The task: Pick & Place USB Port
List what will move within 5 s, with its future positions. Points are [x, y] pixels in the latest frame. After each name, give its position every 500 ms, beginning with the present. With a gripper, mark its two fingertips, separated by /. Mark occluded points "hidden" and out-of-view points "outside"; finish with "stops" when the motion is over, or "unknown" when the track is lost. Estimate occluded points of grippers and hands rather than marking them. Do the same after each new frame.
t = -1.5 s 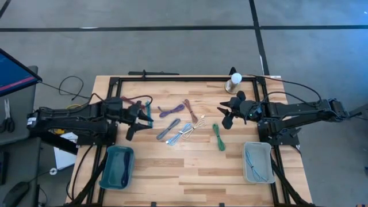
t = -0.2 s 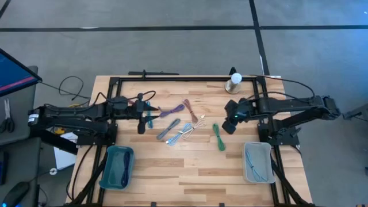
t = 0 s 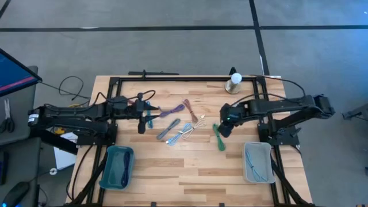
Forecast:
green cable bundle: [219, 137] [219, 137] [219, 137] [219, 137] [221, 132] [232, 125] [251, 136] [260, 146] [259, 155] [258, 162] [257, 164]
robot's right gripper: [222, 125]/[225, 122] [222, 136]/[226, 131] [219, 146]/[224, 140] [220, 147]/[223, 143] [223, 138]/[224, 138] [237, 134]/[237, 134] [259, 145]/[259, 145] [270, 156]/[270, 156] [268, 167]/[268, 167] [265, 171]/[265, 171] [265, 171]/[265, 170]

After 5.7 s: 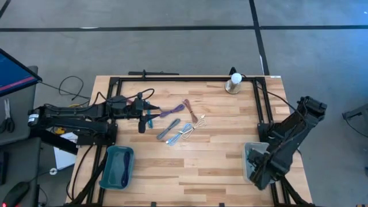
robot's left gripper: [159, 108]/[160, 114] [159, 108]/[160, 114] [159, 108]/[160, 114] [159, 108]/[160, 114] [155, 105]/[156, 111] [142, 101]/[145, 106] [140, 99]/[142, 105] [133, 92]/[137, 96] [139, 95]/[143, 98] [136, 89]/[139, 89] [142, 93]/[145, 96]
robot's right gripper: [260, 168]/[263, 163] [248, 160]/[249, 156] [221, 148]/[222, 143] [204, 135]/[205, 130] [202, 126]/[203, 122] [205, 122]/[206, 118] [205, 120]/[207, 116] [206, 120]/[207, 116] [204, 118]/[205, 114] [202, 111]/[203, 107] [209, 114]/[210, 110]

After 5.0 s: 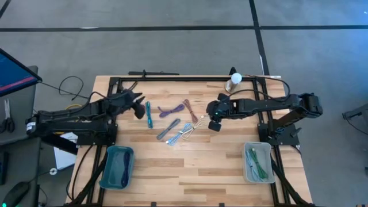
robot's left gripper: [142, 93]/[145, 96] [133, 88]/[134, 90] [129, 77]/[129, 77] [136, 86]/[136, 86] [133, 98]/[133, 98] [134, 94]/[135, 95] [132, 99]/[133, 104] [136, 101]/[136, 108] [136, 100]/[137, 107] [137, 102]/[138, 108] [138, 104]/[138, 109]

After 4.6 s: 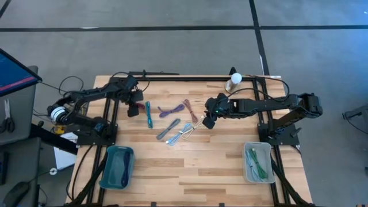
dark red cable bundle: [133, 103] [132, 104] [135, 99] [141, 90] [143, 94] [139, 112] [136, 131] [134, 144] [132, 149] [131, 149] [128, 153]
robot's left gripper: [137, 102]/[138, 108] [138, 103]/[138, 107] [138, 101]/[138, 102] [146, 84]/[147, 84] [147, 90]/[148, 90] [142, 106]/[142, 107] [141, 126]/[142, 126] [139, 138]/[139, 139] [138, 143]/[138, 143] [137, 142]/[137, 142] [133, 143]/[133, 143]

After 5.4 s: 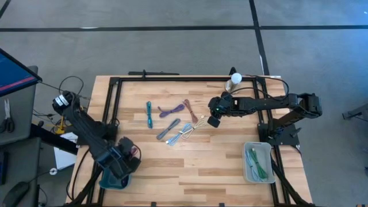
robot's left gripper: [129, 155]/[130, 155] [126, 160]/[127, 161] [124, 156]/[128, 160] [133, 144]/[136, 145] [140, 122]/[144, 124] [154, 111]/[157, 115] [154, 99]/[155, 102] [149, 96]/[150, 99] stops
robot's right gripper: [210, 111]/[212, 107] [210, 111]/[212, 107] [210, 111]/[212, 107] [210, 111]/[212, 107] [210, 110]/[212, 107] [206, 110]/[208, 107] [200, 121]/[201, 117] [200, 129]/[200, 121] [203, 131]/[203, 123] [198, 128]/[198, 122] [198, 125]/[198, 125]

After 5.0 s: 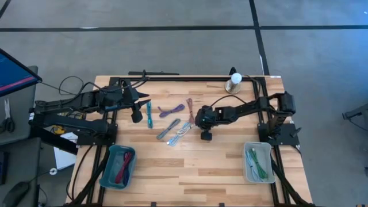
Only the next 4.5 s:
white cable bundle: [191, 126] [208, 128] [225, 129] [244, 144] [254, 158] [253, 163] [252, 163] [255, 162] stops
robot's right gripper: [198, 125]/[198, 125] [208, 124]/[208, 124] [237, 127]/[237, 127] [259, 146]/[259, 146] [271, 162]/[271, 162] [265, 168]/[265, 168] [260, 173]/[260, 173] [271, 166]/[273, 165] [265, 156]/[270, 150] [251, 144]/[255, 139]

